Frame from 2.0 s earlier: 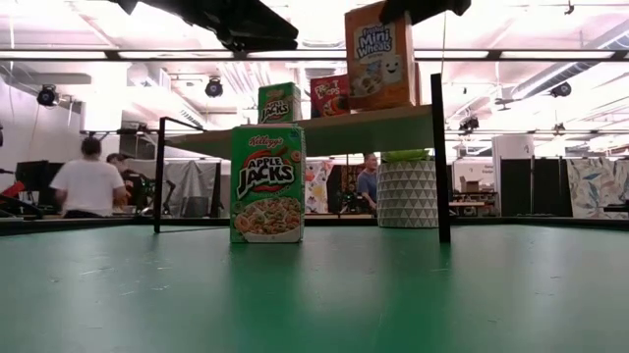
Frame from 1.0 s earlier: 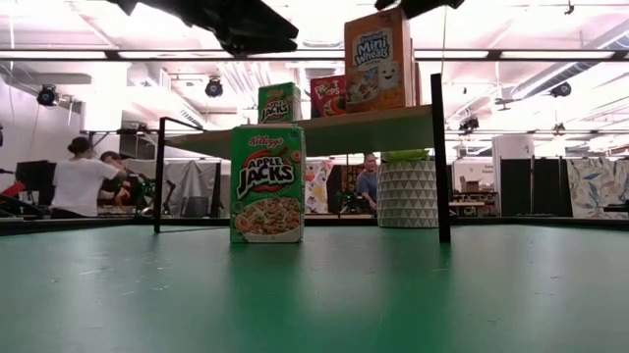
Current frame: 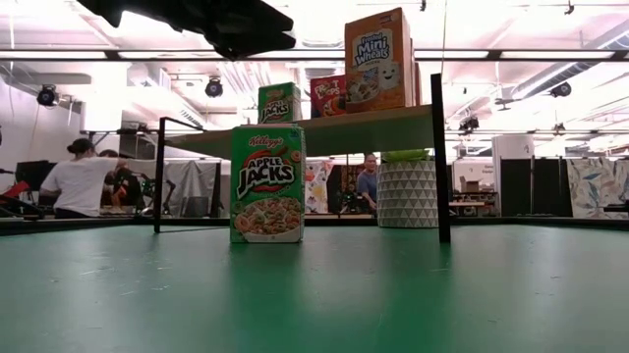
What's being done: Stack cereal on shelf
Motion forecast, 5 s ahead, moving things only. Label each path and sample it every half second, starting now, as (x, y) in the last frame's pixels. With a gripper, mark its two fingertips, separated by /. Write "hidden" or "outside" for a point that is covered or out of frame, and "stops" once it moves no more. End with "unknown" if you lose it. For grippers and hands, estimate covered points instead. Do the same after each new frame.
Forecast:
left gripper: (293, 23)/(295, 42) (293, 23)/(295, 42) (293, 24)/(295, 42) (292, 24)/(295, 43) (292, 25)/(295, 44) (282, 18)/(289, 41) (263, 63)/(266, 69) (265, 115)/(266, 117) (268, 135)/(265, 136) (268, 144)/(266, 144) (265, 135)/(265, 133)

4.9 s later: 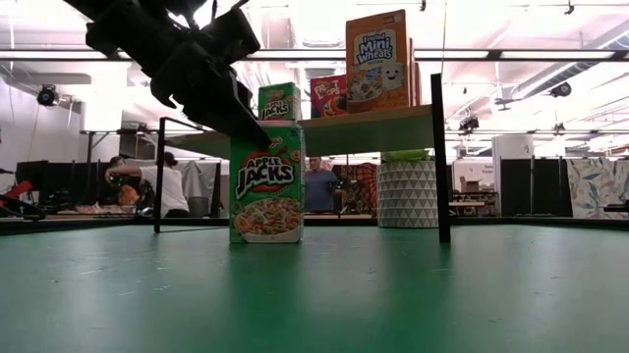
green Apple Jacks cereal box: (267, 181) (255, 133) (233, 41) (249, 70) (254, 89) (256, 99) stops
left gripper: (268, 145)/(266, 143) (254, 92)/(258, 94) (222, 0)/(232, 0) (242, 44)/(249, 48) (251, 69)/(256, 72) (254, 80)/(257, 82) (255, 70)/(257, 71) (252, 65)/(254, 65) (240, 94)/(244, 91) (238, 105)/(241, 101) (232, 103)/(236, 101)

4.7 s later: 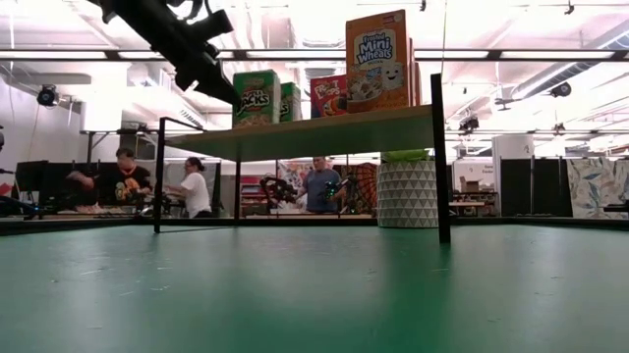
left gripper: (239, 106)/(242, 103) (228, 101)/(232, 99) (217, 97)/(222, 95) (227, 95)/(231, 93) (235, 103)/(238, 101) (236, 96)/(239, 94) (231, 76)/(234, 74) outside outside outside outside

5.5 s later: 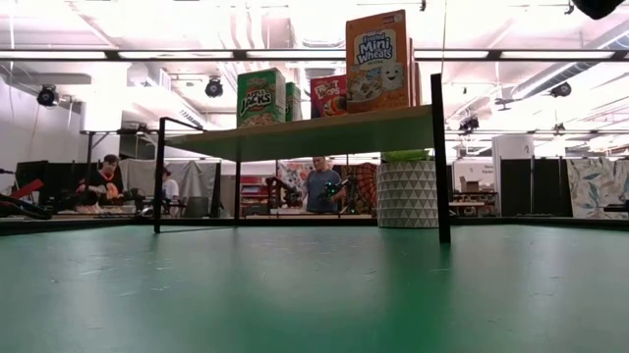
green Apple Jacks cereal box: hidden hidden hidden hidden hidden hidden hidden (395, 12) (354, 3) (331, 0) hidden

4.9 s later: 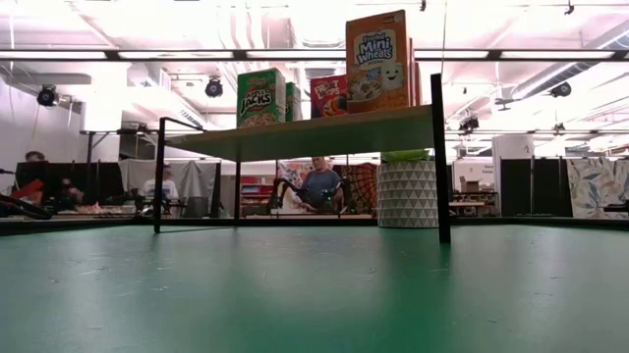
green Apple Jacks cereal box: hidden (247, 25) (243, 56) (239, 82) (237, 91) (235, 92) (236, 92) (236, 92) (242, 93) stops
right gripper: outside outside (223, 36)/(239, 44) (222, 50)/(238, 56) (221, 59)/(238, 66) (221, 51)/(243, 61) (242, 27)/(257, 37) (282, 21)/(289, 26) (297, 0)/(301, 2) (288, 4)/(293, 7) (277, 63)/(281, 65)

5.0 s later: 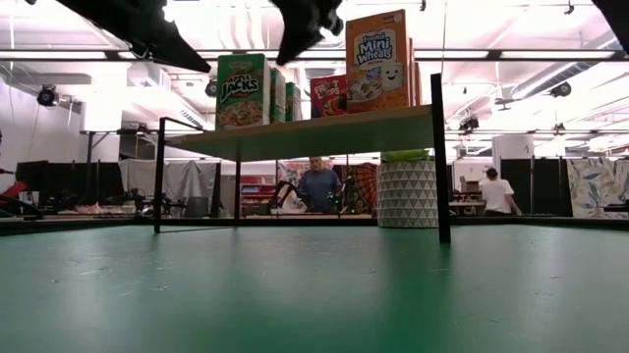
right gripper: (277, 63)/(281, 65) (271, 71)/(275, 73) (265, 78)/(269, 81) outside outside outside outside outside outside outside outside

